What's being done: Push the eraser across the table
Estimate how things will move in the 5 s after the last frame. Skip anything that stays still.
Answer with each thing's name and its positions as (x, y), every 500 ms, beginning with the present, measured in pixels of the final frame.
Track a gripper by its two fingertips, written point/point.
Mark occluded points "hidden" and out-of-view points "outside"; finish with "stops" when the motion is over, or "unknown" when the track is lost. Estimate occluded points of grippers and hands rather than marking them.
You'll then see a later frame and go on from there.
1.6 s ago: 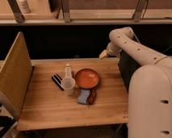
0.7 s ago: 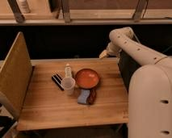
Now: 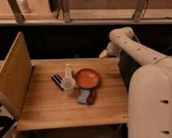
robot's right gripper: (100, 59)/(115, 58) (105, 59)/(111, 59) (106, 60)/(107, 59) (96, 66)/(96, 66) (84, 67)/(85, 66) (81, 66)/(82, 65) (82, 68)/(83, 68) (78, 73)/(79, 72) (70, 75)/(71, 74) (61, 74)/(61, 74) (59, 75)/(60, 74)

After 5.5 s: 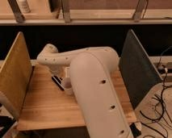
black eraser with white stripes: (59, 82) (59, 82) (59, 82) (58, 83) (55, 86) (55, 87) stops
robot's right gripper: (60, 77)/(60, 76) (59, 78)/(60, 77) (59, 78)/(59, 78) (61, 79)/(62, 78) (58, 80)/(59, 80) (57, 85)/(58, 84) (56, 85)/(56, 84) (51, 87)/(51, 86) (51, 87)/(52, 86) (54, 80)/(54, 80) (55, 84)/(55, 84)

